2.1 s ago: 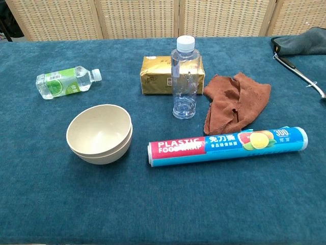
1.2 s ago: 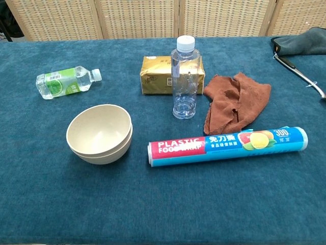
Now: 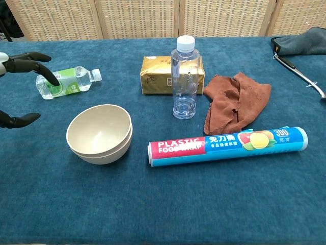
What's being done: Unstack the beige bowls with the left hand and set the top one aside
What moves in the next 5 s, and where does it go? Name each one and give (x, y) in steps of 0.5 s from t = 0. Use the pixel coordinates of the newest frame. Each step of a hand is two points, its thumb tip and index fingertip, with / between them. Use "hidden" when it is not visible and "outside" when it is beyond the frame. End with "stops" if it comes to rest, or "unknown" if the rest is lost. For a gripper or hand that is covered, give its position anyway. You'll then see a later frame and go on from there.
left robot hand: (39, 115)/(58, 85) (51, 118)/(69, 90) (50, 106)/(65, 82) (71, 103)/(83, 82) (77, 109)/(87, 93) (79, 107)/(88, 91) (93, 109)/(101, 92) (100, 113)/(107, 98) (101, 118)/(107, 103) (99, 119)/(104, 107) (99, 117)/(101, 108)

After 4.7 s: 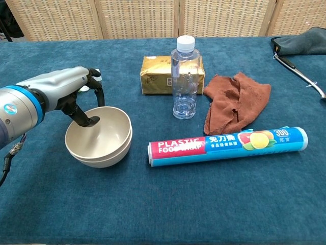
beige bowl: (98, 134) (98, 135) (91, 138) (87, 138) (88, 128) (89, 115) (89, 107) (82, 93) (68, 89) (51, 99) (42, 112)
beige bowl: (100, 140) (99, 141) (94, 144) (91, 144) (92, 140) (92, 135) (93, 133) (97, 142) stops
left robot hand: (99, 119)/(102, 108) (98, 116)/(101, 108) (98, 117)/(99, 110) (97, 116)/(97, 110) (95, 104)/(94, 98) (91, 89)/(90, 84) (89, 80)/(88, 75) (81, 64)/(79, 59) (66, 62)/(64, 56) (49, 72)/(47, 67) (41, 86)/(40, 81)

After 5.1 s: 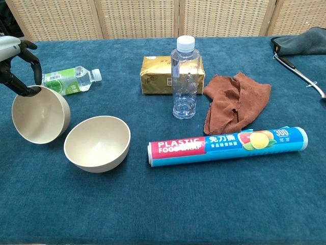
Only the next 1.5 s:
beige bowl: (41, 114) (38, 114) (43, 107) (45, 103)
left robot hand: (40, 89)/(39, 84) (36, 89)/(35, 84) (30, 89)/(33, 61) (19, 74)/(20, 38)

